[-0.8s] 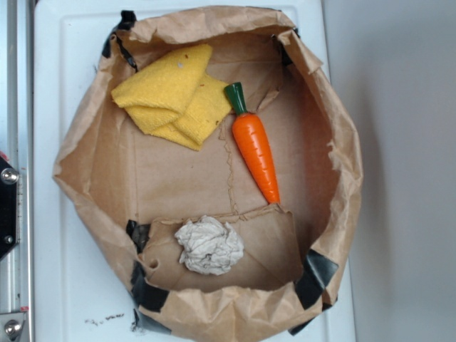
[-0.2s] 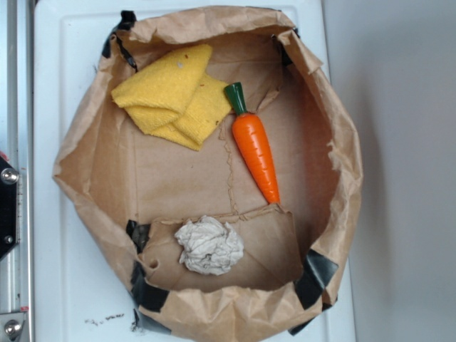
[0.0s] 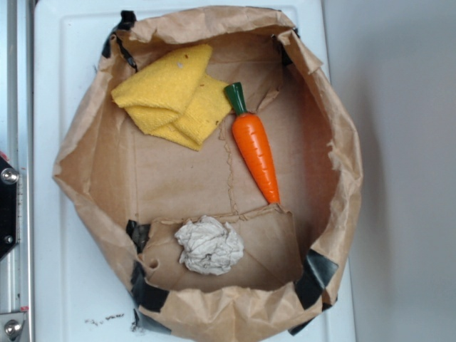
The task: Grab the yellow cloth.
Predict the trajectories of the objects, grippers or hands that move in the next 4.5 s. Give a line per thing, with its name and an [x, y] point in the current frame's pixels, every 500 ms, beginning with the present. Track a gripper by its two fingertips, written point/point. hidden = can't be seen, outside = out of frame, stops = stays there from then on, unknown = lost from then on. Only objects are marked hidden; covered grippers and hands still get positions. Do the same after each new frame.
black robot gripper: outside outside [105, 136]/[182, 153] [120, 94]/[190, 112] [128, 68]/[195, 87] [149, 80]/[208, 98] [158, 91]/[211, 107] [154, 98]/[196, 111] [165, 98]/[180, 102] [192, 85]/[208, 90]

